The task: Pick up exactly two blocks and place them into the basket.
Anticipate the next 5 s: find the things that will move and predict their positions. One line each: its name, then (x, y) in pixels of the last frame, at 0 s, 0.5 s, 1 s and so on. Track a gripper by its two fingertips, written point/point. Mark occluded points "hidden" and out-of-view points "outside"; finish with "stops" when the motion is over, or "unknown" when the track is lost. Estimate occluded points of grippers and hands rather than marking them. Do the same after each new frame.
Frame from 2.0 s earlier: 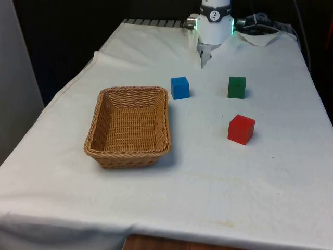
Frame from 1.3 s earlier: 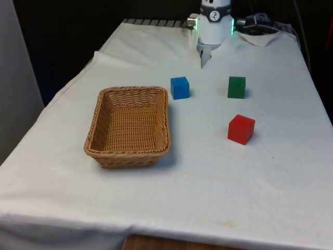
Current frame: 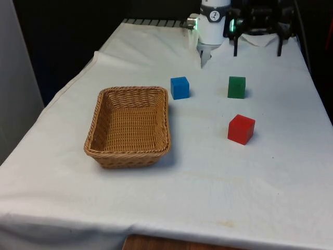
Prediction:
red block: (241, 129) (241, 129) (241, 129) (241, 129) (243, 129) (244, 124) (244, 109) (243, 95) (232, 77) (209, 73) (183, 76)
black two-finger gripper: (235, 55)/(279, 55) (221, 77)/(262, 78) (221, 103)/(261, 105) (225, 120)/(263, 123) (229, 133)/(261, 136) (232, 131)/(256, 133) (232, 117)/(256, 118) (231, 103)/(257, 104) (219, 86)/(245, 85) (197, 83)/(222, 82) (172, 85)/(196, 84)

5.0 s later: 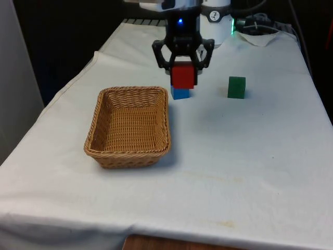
red block: (183, 76) (162, 81) (147, 89) (141, 99) (134, 109) stops
black two-finger gripper: (172, 85)/(196, 84) (151, 89)/(174, 89) (135, 95)/(160, 95) (125, 102)/(154, 101) (114, 108)/(148, 107) (117, 100)/(151, 98) (126, 84)/(161, 82) (136, 65)/(172, 60) (148, 53)/(184, 49) (155, 46)/(191, 42) (161, 45)/(195, 42)

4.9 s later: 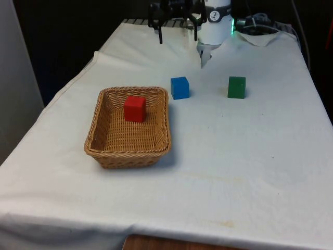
black two-finger gripper: (161, 43)/(196, 40) (160, 51)/(193, 49) (163, 62)/(194, 61) (169, 74)/(199, 73) (172, 79)/(201, 79) (174, 81)/(203, 80) (177, 74)/(208, 71) (170, 76)/(200, 73) (166, 81)/(195, 78) (165, 84)/(194, 82) (167, 87)/(190, 85)

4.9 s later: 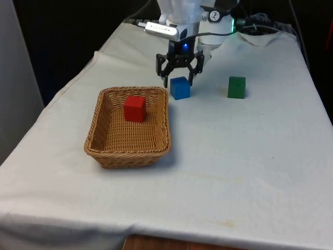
blue block: (180, 88) (180, 87) (183, 81) (185, 73) (185, 66) (184, 57) (180, 68) (164, 84) (149, 100) (140, 117) (143, 125)
black two-finger gripper: (166, 87)/(190, 85) (169, 86)/(189, 84) (173, 80)/(192, 78) (175, 73)/(195, 72) (174, 66)/(195, 65) (172, 57)/(195, 56) (168, 67)/(191, 67) (152, 83)/(176, 83) (137, 99)/(160, 99) (128, 116)/(151, 116) (122, 118)/(157, 118)

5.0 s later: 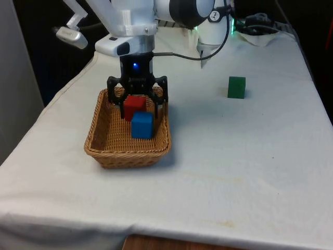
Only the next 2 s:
black two-finger gripper: (122, 118)/(157, 118) (121, 115)/(159, 115) (136, 97)/(175, 96) (150, 80)/(191, 77) (162, 66)/(203, 61)

